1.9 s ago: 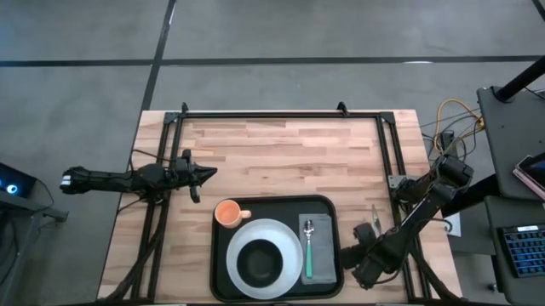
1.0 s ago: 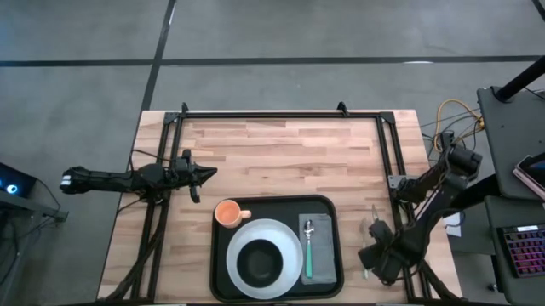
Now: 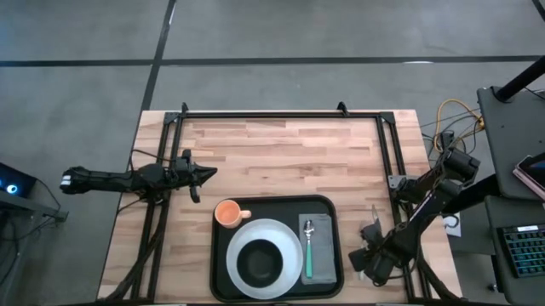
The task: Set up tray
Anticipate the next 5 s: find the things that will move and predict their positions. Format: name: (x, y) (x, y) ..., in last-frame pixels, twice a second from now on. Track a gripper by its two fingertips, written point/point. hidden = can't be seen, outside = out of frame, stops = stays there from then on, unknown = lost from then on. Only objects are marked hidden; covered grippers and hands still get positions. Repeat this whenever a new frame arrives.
metal fork with pale handle: (364, 250) (363, 251) hidden hidden (342, 246) (329, 245) (320, 246) stops
robot's right gripper: (365, 259)/(374, 256) (354, 257)/(363, 255) (356, 258)/(363, 256) (360, 258)/(360, 258) (354, 257)/(355, 257) (321, 248)/(321, 248) (317, 251)/(317, 251) (318, 253)/(318, 253) (316, 255)/(317, 255) (314, 255)/(320, 256) (327, 245)/(336, 245)

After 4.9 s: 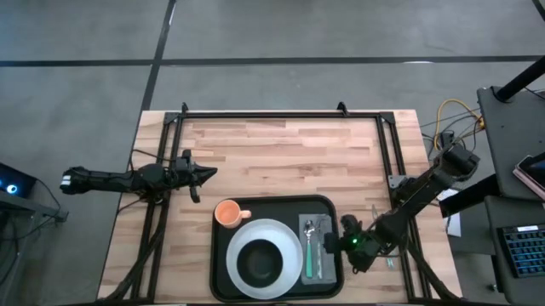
table knife with teal handle: (381, 236) (381, 236) (381, 236) (381, 236) (381, 236) (381, 236) (380, 237) (377, 238) (361, 239) (338, 240) (332, 242)
robot's right gripper: (323, 246)/(331, 246) (349, 241)/(359, 240) (364, 240)/(374, 238) (371, 236)/(381, 234) (376, 241)/(387, 238) (377, 249)/(387, 245) (379, 250)/(385, 248) (381, 250)/(382, 249) (374, 256)/(375, 255) (342, 249)/(343, 249) (324, 263)/(325, 263)

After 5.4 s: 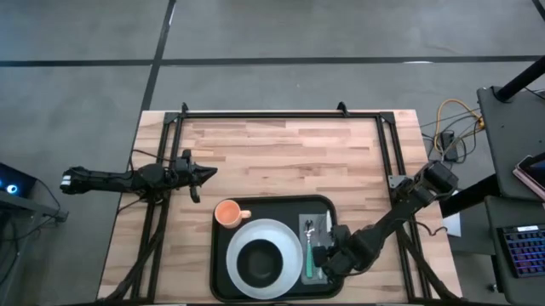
robot's right gripper: (333, 257)/(335, 257) (329, 261)/(331, 261) (328, 264)/(329, 264) (330, 259)/(331, 259) (326, 255)/(328, 256) (323, 258)/(324, 258) (316, 254)/(324, 253) (305, 217)/(307, 214) (316, 172)/(316, 172) (346, 172)/(346, 172) (344, 176)/(344, 176)

